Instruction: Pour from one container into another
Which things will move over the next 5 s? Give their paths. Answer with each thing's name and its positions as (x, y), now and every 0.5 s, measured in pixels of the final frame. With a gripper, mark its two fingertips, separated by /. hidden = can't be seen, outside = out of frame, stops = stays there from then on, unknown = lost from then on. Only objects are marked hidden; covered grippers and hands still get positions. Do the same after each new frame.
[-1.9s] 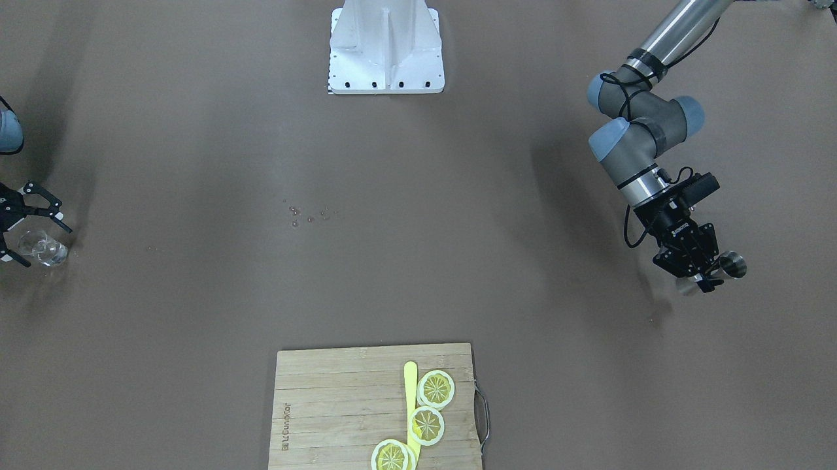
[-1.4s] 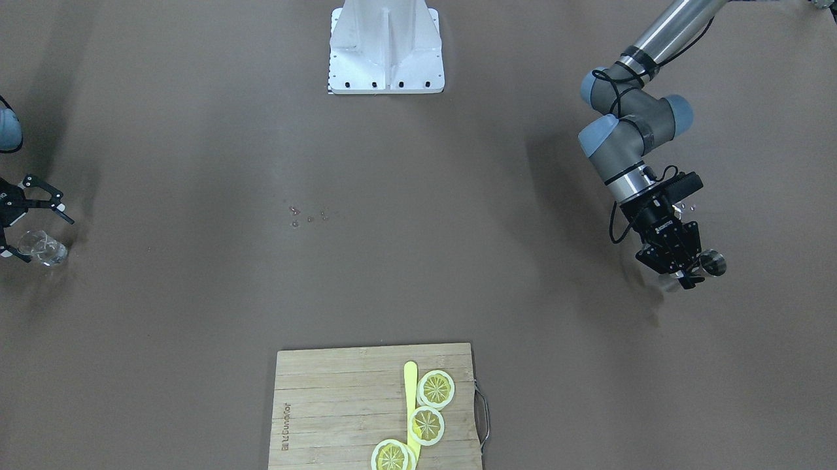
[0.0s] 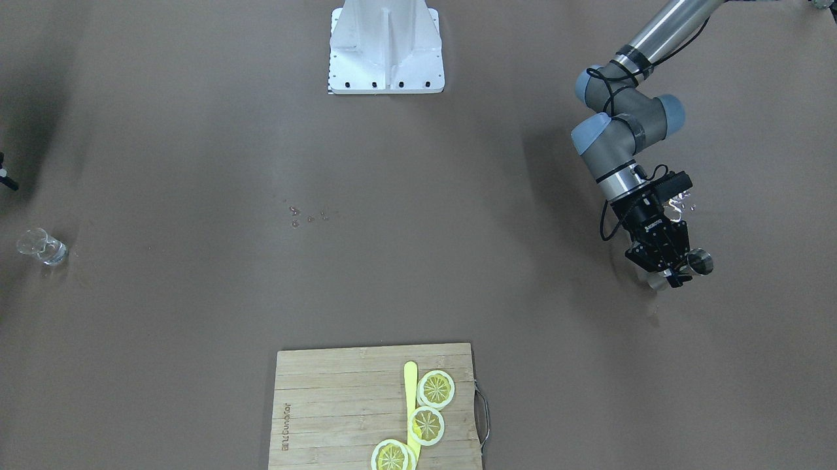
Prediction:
robot's left gripper: (687, 282)/(679, 286) (687, 281)/(677, 288) (693, 274)/(669, 290) (692, 268)/(658, 289) (693, 264)/(658, 285) (706, 252)/(671, 274) (718, 241)/(681, 264) (734, 225)/(692, 249) (724, 218)/(674, 239) (709, 217)/(654, 231) (697, 212)/(639, 212)
robot's right gripper: (18, 189)/outside (0, 168)/outside outside outside outside outside outside outside outside stops

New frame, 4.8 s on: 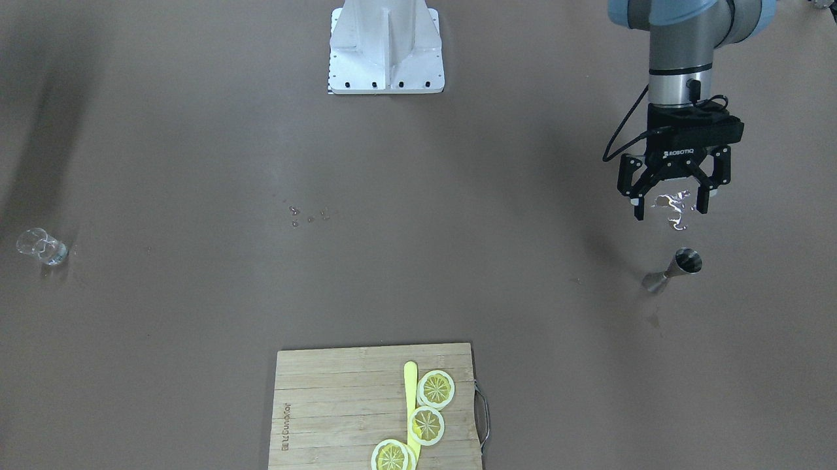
robot's left gripper: (699, 213)/(641, 219) (708, 210)/(648, 200) (785, 216)/(722, 196) outside/(822, 188) outside outside outside outside stops

